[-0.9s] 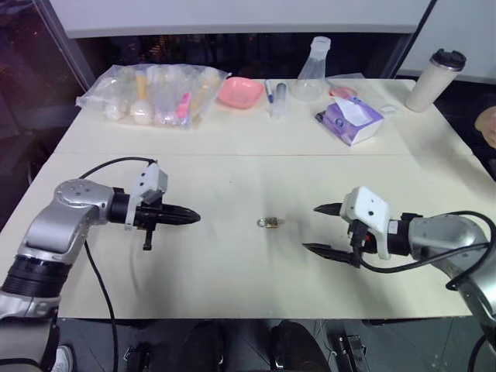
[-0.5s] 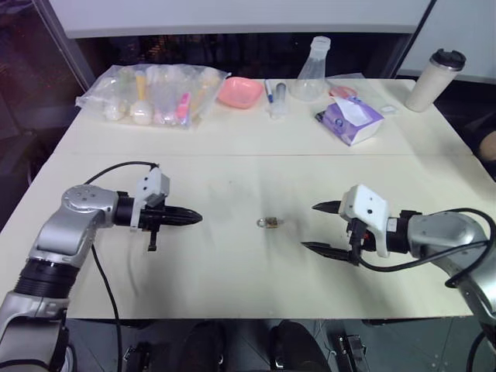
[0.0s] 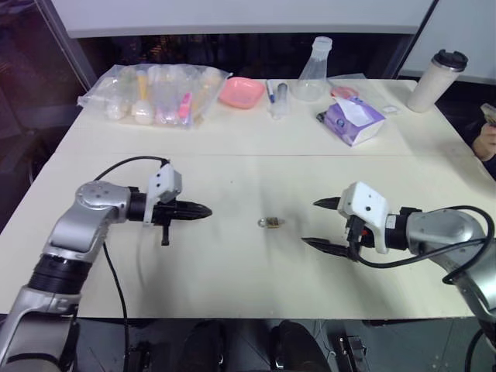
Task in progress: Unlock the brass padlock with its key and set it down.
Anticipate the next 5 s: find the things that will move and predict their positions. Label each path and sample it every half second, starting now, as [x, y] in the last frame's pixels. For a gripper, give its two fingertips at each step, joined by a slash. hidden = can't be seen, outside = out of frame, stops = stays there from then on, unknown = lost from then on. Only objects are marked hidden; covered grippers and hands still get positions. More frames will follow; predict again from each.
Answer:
brass padlock: [268, 222] [268, 222] [272, 222] [272, 224] [234, 208] [226, 184] [228, 185] [231, 186] [230, 185] stops
small silver key: [280, 222] [280, 222] [284, 222] [284, 224] [246, 210] [239, 187] [241, 188] [243, 189] [243, 188] stops
left gripper: [212, 211]/[212, 213] [252, 198]/[259, 224] [271, 202]/[276, 234] [279, 217]/[280, 231] [242, 205]/[242, 215] [235, 183]/[235, 193] [238, 184]/[237, 194] [240, 185]/[239, 195] [240, 185]/[239, 194] [239, 182]/[238, 192] [241, 179]/[241, 190]
right gripper: [312, 203]/[301, 239] [315, 207]/[301, 242] [320, 208]/[304, 243] [321, 205]/[304, 239] [299, 184]/[286, 221] [265, 166]/[261, 200] [259, 166]/[256, 191] [253, 167]/[251, 182] [247, 163]/[246, 194] [241, 179]/[242, 189] [243, 181]/[244, 185]

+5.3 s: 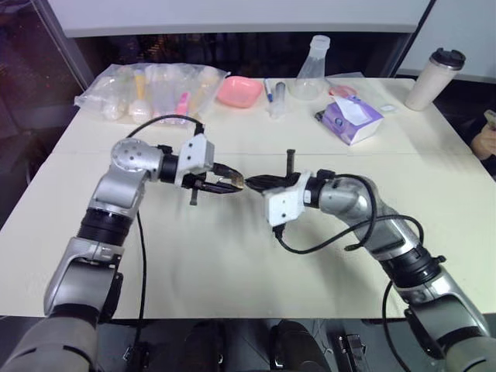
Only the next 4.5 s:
brass padlock: [233, 181] [232, 186] [233, 187] [231, 188] [230, 191] [233, 190] [234, 189] [236, 190] [240, 196] [243, 203]
small silver key: [246, 183] [245, 187] [246, 189] [244, 189] [244, 190] [247, 190] [248, 188] [250, 191] [253, 198] [255, 205]
left gripper: [243, 177]/[243, 188] [241, 181]/[241, 194] [240, 181]/[241, 196] [240, 171]/[239, 192] [239, 154]/[237, 187] [230, 167]/[229, 182] [226, 188]/[226, 191] [221, 191]/[221, 194] [211, 196]/[211, 198] [201, 201]/[201, 203]
right gripper: [246, 180]/[246, 184] [244, 179]/[246, 188] [240, 180]/[243, 192] [238, 182]/[241, 191] [237, 182]/[240, 191] [239, 183]/[243, 192] [241, 182]/[244, 191] [242, 183]/[245, 193] [244, 187]/[249, 201] [246, 191]/[252, 208]

